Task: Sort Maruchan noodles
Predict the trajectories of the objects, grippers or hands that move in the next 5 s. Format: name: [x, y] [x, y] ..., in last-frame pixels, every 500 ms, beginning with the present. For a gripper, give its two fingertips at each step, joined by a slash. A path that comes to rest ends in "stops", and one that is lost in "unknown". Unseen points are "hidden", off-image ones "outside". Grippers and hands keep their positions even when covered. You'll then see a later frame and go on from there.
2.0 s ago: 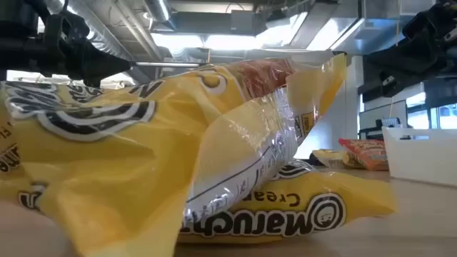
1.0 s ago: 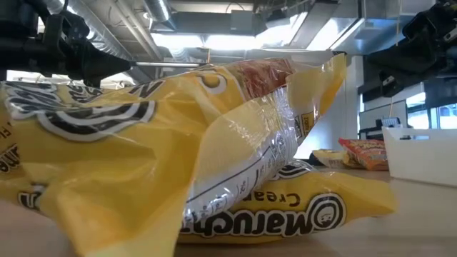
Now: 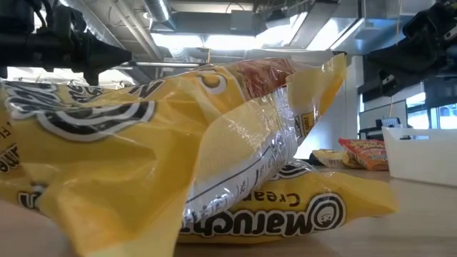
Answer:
yellow Maruchan ramen packet: [168, 146] [168, 146] [168, 146] [168, 146] [168, 146] [168, 146] [168, 146] [168, 146] [165, 147] [158, 151] [179, 138]
yellow Maruchan ramen packet: [196, 194] [196, 194] [196, 194] [196, 194] [196, 194] [196, 194] [196, 194] [196, 194] [196, 194] [199, 195] [211, 196]
robot's left gripper: [132, 56]/[131, 55] [139, 36]/[139, 35] [165, 20]/[164, 18] [130, 52]/[128, 50] [139, 72]/[137, 68] [130, 109]/[120, 84] [157, 46]/[139, 1] [150, 96]/[132, 46] [81, 163]/[52, 105] [100, 176]/[75, 107] [112, 147]/[99, 116]
robot's right gripper: [371, 54]/[371, 55] [356, 64]/[356, 64] [350, 56]/[350, 56] [325, 42]/[324, 43] [302, 57]/[301, 57] [322, 45]/[313, 60] [347, 26]/[319, 72] [340, 31]/[314, 74] [322, 49]/[301, 89] [276, 32]/[260, 91] [266, 41]/[251, 101]

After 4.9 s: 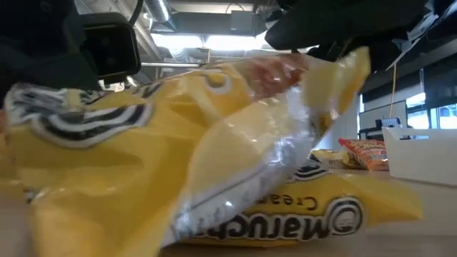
yellow Maruchan ramen packet: [175, 151] [194, 85] [213, 19] [239, 44] [239, 56] [241, 57] [241, 58] [241, 60] [254, 51] [273, 35] [274, 19]
robot's left gripper: [115, 153]/[98, 110] [113, 120]/[112, 119] [161, 18]/[160, 18] [204, 35]/[204, 35] [213, 42]/[213, 42] [213, 43]/[213, 43] [214, 41]/[214, 41] [216, 39]/[217, 36] [193, 34]/[193, 22] [213, 28]/[212, 14] [214, 26]/[217, 14]
robot's right gripper: [267, 44]/[252, 103] [281, 25]/[257, 88] outside/[288, 18] [293, 10]/[286, 26] [274, 37]/[272, 53] [265, 26]/[264, 50] [246, 53]/[250, 74] [247, 62]/[248, 68] [270, 48]/[270, 53] [277, 41]/[277, 47] [275, 22]/[274, 28]

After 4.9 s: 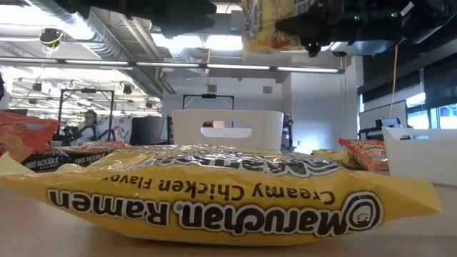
yellow Maruchan ramen packet: [275, 19] [269, 18] [262, 18] [257, 18] [256, 19] [249, 22] [229, 49] [222, 79] [222, 108] [226, 113] [228, 101]
robot's left gripper: [215, 23]/[216, 11] [212, 33]/[219, 15] [227, 35]/[234, 17] [252, 33]/[259, 15] [255, 30]/[258, 21] [250, 33]/[251, 27] [224, 62]/[226, 61] [219, 91]/[220, 91] [217, 116]/[217, 115] [223, 118]/[223, 117] [224, 103]/[224, 103]
robot's right gripper: [275, 25]/[274, 30] [272, 28]/[271, 34] [260, 32]/[259, 39] [261, 24]/[259, 30] [261, 24]/[259, 30] [263, 27]/[261, 39] [280, 65]/[282, 72] [280, 72]/[281, 77] [279, 72]/[278, 78] stops

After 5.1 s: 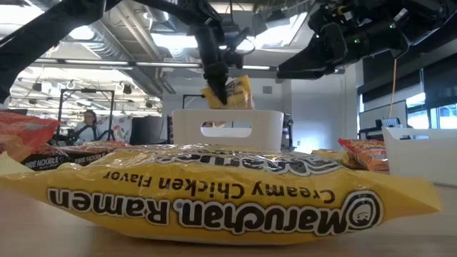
yellow Maruchan ramen packet: [228, 99] [223, 125] [223, 139] hidden hidden hidden hidden hidden hidden hidden hidden
robot's left gripper: [225, 106]/[225, 106] [215, 130]/[216, 130] [214, 138]/[214, 138] [209, 143]/[209, 144] [211, 146]/[211, 147] [208, 141]/[207, 143] [209, 132]/[210, 134] [210, 130]/[211, 132] [218, 79]/[219, 79] [203, 52]/[203, 46] [182, 64]/[175, 55]
robot's right gripper: [278, 69]/[277, 76] [279, 72]/[278, 78] [279, 72]/[278, 79] [273, 84]/[273, 89] [274, 80]/[271, 86] [274, 79]/[271, 86] [274, 79]/[271, 86] [274, 79]/[271, 86] [274, 78]/[271, 87] [274, 78]/[271, 87] [284, 56]/[275, 74]

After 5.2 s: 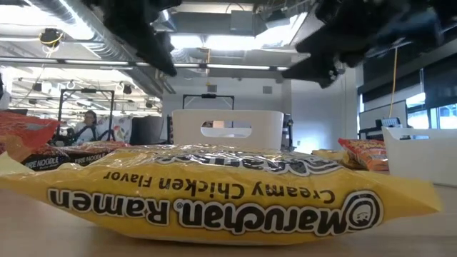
yellow Maruchan ramen packet: [218, 194] [218, 194] [218, 194] [223, 193] [245, 189] [245, 190] [246, 186] [249, 183] [252, 138] [255, 84] [258, 29]
robot's left gripper: [173, 75]/[163, 64] [136, 102]/[120, 89] [125, 148]/[102, 137] [147, 188]/[123, 179] [177, 186]/[156, 179] [183, 183]/[166, 176] [165, 177]/[139, 166] [128, 146]/[93, 128] [129, 146]/[95, 129] [163, 129]/[144, 114] [227, 77]/[222, 50]
robot's right gripper: [296, 50]/[285, 75] [338, 81]/[306, 119] [352, 164]/[329, 197] [299, 159]/[306, 205] [263, 132]/[275, 180] [253, 153]/[263, 197] [257, 157]/[258, 176] [268, 135]/[264, 150] [271, 26]/[266, 48] [285, 4]/[284, 18] [280, 8]/[281, 16]

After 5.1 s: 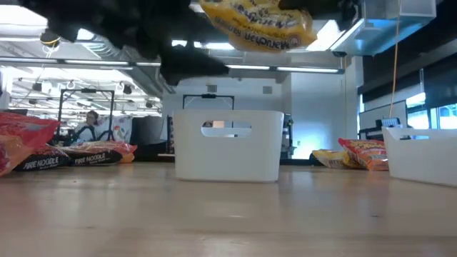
yellow Maruchan ramen packet: [258, 18] [258, 9] [263, 1] [257, 0] hidden hidden [248, 2] [242, 13] [238, 24] [234, 36] [236, 34]
robot's left gripper: [229, 64]/[226, 36] [237, 25]/[243, 1] [237, 27]/[244, 5] [239, 2]/outside outside outside outside [231, 31]/[231, 26] [230, 53]/[225, 49] [234, 38]/[231, 31] [236, 40]/[234, 30]
robot's right gripper: [280, 7]/[282, 14] outside outside outside outside outside outside outside outside/[259, 0] [249, 5]/[247, 31] [249, 16]/[247, 25]

